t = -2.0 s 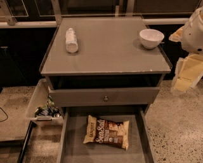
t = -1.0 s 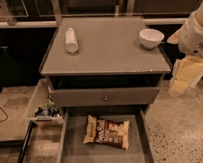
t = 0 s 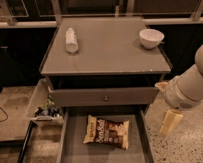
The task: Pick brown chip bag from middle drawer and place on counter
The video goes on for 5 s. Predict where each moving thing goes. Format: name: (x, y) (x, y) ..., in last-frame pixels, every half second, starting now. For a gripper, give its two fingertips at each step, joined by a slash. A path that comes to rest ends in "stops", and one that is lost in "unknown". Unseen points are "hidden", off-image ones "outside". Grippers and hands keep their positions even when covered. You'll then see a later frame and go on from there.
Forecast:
robot gripper: (155, 85)/(162, 135) (153, 89)/(159, 138) (146, 103)/(148, 147) (140, 109)/(142, 150) (135, 115)/(135, 153) (129, 118)/(129, 155) (124, 121)/(122, 157) (120, 122)/(118, 158) (119, 123)/(116, 158) (116, 121)/(114, 155) (114, 121)/(111, 151)

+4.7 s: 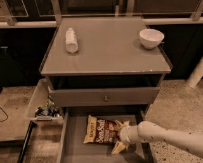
brown chip bag: (107, 132) (107, 132) (107, 132) (107, 132) (106, 132) (106, 131) (107, 132) (108, 131) (110, 130) (111, 127) (113, 124)
robot gripper: (115, 121)/(113, 154) (113, 121)/(111, 150) (112, 121)/(109, 147) (111, 123)/(108, 143) (110, 125)/(108, 139) (109, 127)/(108, 136) (110, 127)/(109, 136) (112, 126)/(111, 135) (114, 123)/(113, 133) (116, 120)/(115, 130) (117, 117)/(117, 127)

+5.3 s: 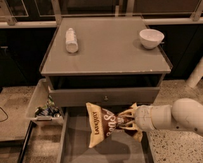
brown chip bag: (114, 124) (115, 114) (118, 103) (115, 101) (113, 90) (113, 66) (114, 44) (119, 43) (120, 42) (121, 41) (123, 40)
robot gripper: (118, 115)/(119, 127) (121, 104)/(123, 117) (126, 93)/(127, 106) (123, 92)/(124, 105) (120, 80)/(122, 93) (121, 55)/(122, 69) (122, 34)/(122, 47) (126, 34)/(126, 47) (127, 33)/(126, 45) (128, 32)/(126, 44) (128, 32)/(126, 43)

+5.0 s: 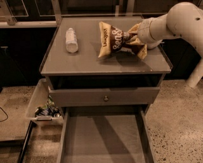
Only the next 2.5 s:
brown chip bag: (123, 40) (118, 41) (116, 41) (116, 40) (116, 39) (117, 38)
robot gripper: (128, 32)/(126, 43) (122, 34)/(120, 45) (119, 34)/(118, 45) (120, 32)/(119, 46) (120, 28)/(120, 53) (121, 24)/(122, 59)

